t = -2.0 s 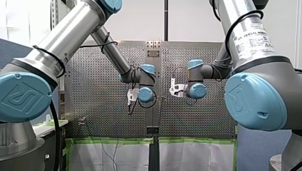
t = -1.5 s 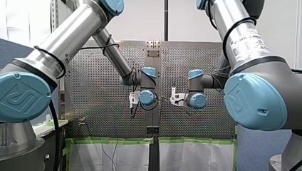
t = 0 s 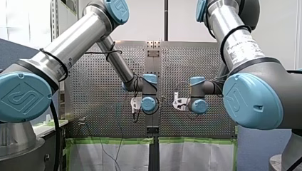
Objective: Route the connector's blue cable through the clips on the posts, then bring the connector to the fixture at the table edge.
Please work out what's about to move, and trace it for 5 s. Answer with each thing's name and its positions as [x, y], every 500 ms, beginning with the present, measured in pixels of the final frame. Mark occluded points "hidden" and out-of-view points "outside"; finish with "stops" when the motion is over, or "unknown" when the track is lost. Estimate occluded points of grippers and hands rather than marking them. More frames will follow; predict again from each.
thin blue cable with connector: [122, 131] [122, 130] [123, 129] [123, 128] [123, 128] [124, 128] stops
robot's left gripper: [153, 101] [153, 100] [155, 100] [156, 98] [156, 98] [156, 102] [158, 104] [162, 102] [162, 99] [157, 98] [154, 100]
robot's right gripper: [185, 103] [186, 99] [189, 99] stops

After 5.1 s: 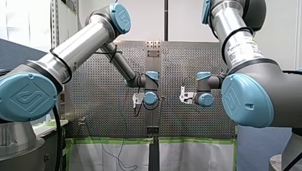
thin blue cable with connector: [126, 126] [126, 126] [126, 125] [127, 123] [129, 121] [130, 121] [130, 121] [130, 121] [130, 121] [129, 122] [127, 123]

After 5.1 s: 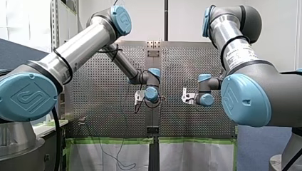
robot's left gripper: [155, 99] [158, 98] [164, 101] [163, 100] [161, 100] [161, 98] [161, 90] [154, 86] [153, 79] [147, 72] [140, 73]

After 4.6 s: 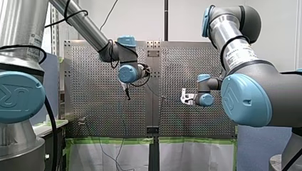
thin blue cable with connector: [125, 123] [125, 123] [124, 123] [124, 123] [126, 123] [126, 121] [127, 116] [128, 112] stops
robot's left gripper: [146, 70] [139, 75] [133, 85] [132, 85] [135, 84] [132, 86] [131, 85] [131, 85] [130, 86] stops
robot's right gripper: [190, 99] [189, 99] [188, 99] [189, 99] [194, 93] [196, 83] [202, 71] [209, 59] [216, 56] [215, 68] [216, 66]

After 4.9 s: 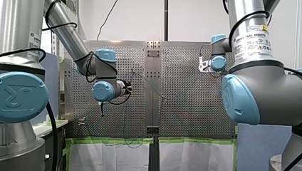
robot's left gripper: [129, 87] [127, 87] [125, 87] [124, 88] [124, 89] [123, 89] stops
robot's right gripper: [216, 67] [222, 73] [223, 71] [221, 70] [220, 72] [225, 73] [227, 72] [225, 73] stops

